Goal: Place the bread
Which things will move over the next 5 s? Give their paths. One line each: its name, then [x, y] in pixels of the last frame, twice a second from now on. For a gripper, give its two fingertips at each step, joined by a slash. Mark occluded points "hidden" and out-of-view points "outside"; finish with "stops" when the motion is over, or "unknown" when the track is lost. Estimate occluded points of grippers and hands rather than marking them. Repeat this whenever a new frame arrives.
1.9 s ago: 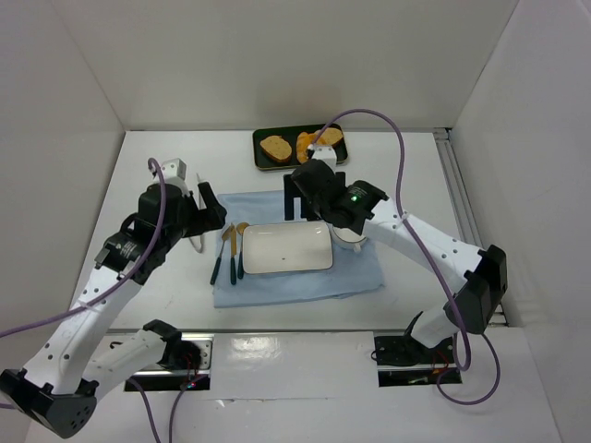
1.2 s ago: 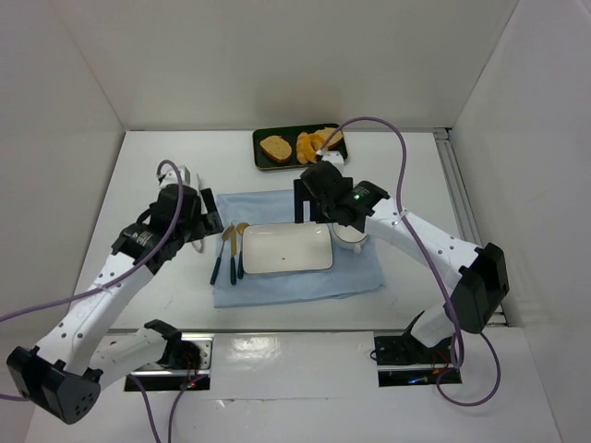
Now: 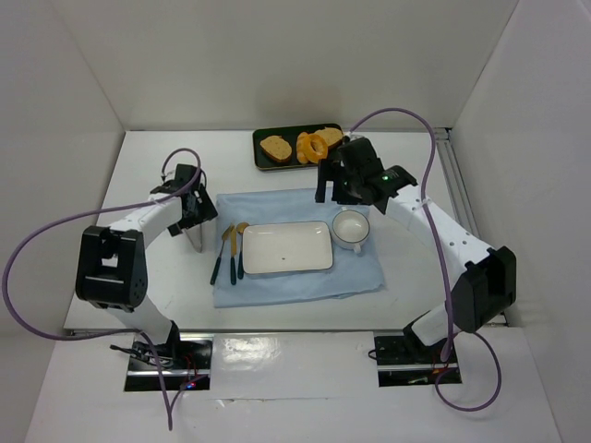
metal tongs: [189, 212] [189, 212] [189, 213] [192, 204] [209, 180] [255, 152] [279, 156] [283, 150] [284, 153] stops
robot's left gripper: [182, 231]/[207, 219] [182, 231]/[207, 220] [179, 223]/[203, 212] [185, 219]/[199, 213] [198, 179]/[215, 173] [253, 160]/[272, 156] [274, 158]/[291, 155] [276, 158]/[292, 156] [277, 159]/[293, 156] [282, 161]/[292, 160] [282, 163]/[290, 162]
robot's right gripper: [317, 196]/[349, 198] [322, 195]/[353, 198] [326, 193]/[358, 196] [327, 192]/[358, 196] [321, 191]/[352, 195] [339, 180]/[370, 187] [357, 171]/[388, 180] [358, 171]/[388, 181] [357, 173]/[387, 183] [359, 173]/[388, 184] [357, 177]/[385, 188]

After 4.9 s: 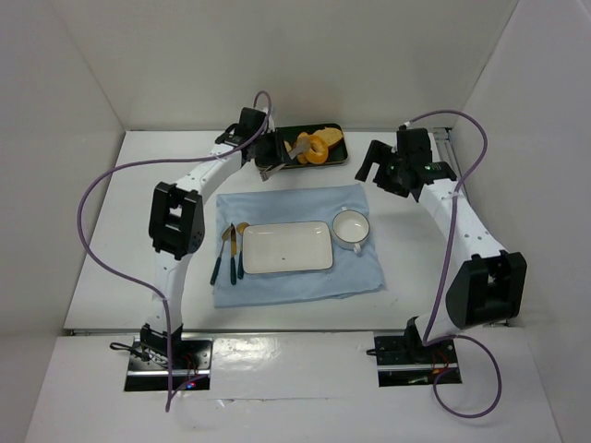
metal tongs: [285, 158] [279, 157] [269, 190] [245, 241] [245, 258] [246, 257] [238, 250] [212, 228] [184, 220] [188, 226] [191, 238]
ring-shaped bagel bread: [316, 150] [315, 144] [312, 175] [290, 227] [285, 248] stops
robot's left gripper: [283, 163]/[291, 162] [275, 156]/[284, 155] [270, 197]/[279, 197] [242, 244]/[252, 246] [242, 262]/[251, 264] [240, 259]/[257, 261] [234, 257]/[254, 259] [203, 230]/[224, 228] [175, 228]/[195, 221] [180, 233]/[199, 228] [183, 241]/[202, 236]
robot's right gripper: [357, 176]/[385, 187] [358, 178]/[386, 189] [360, 169]/[388, 181] [360, 165]/[388, 176] [358, 164]/[386, 175] [356, 169]/[385, 179] [354, 169]/[382, 179] [351, 169]/[379, 180] [348, 172]/[376, 182] stops

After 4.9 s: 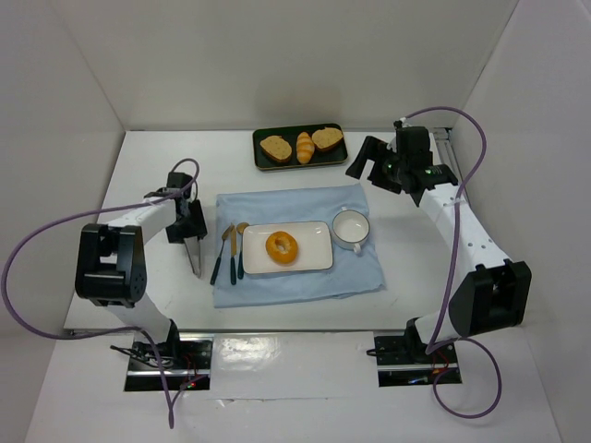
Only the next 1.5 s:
metal tongs: [191, 240] [190, 232] [186, 229] [186, 229]
robot's left gripper: [182, 241]/[201, 236] [181, 234]/[205, 228] [169, 232]/[197, 227] [164, 191]/[195, 180]

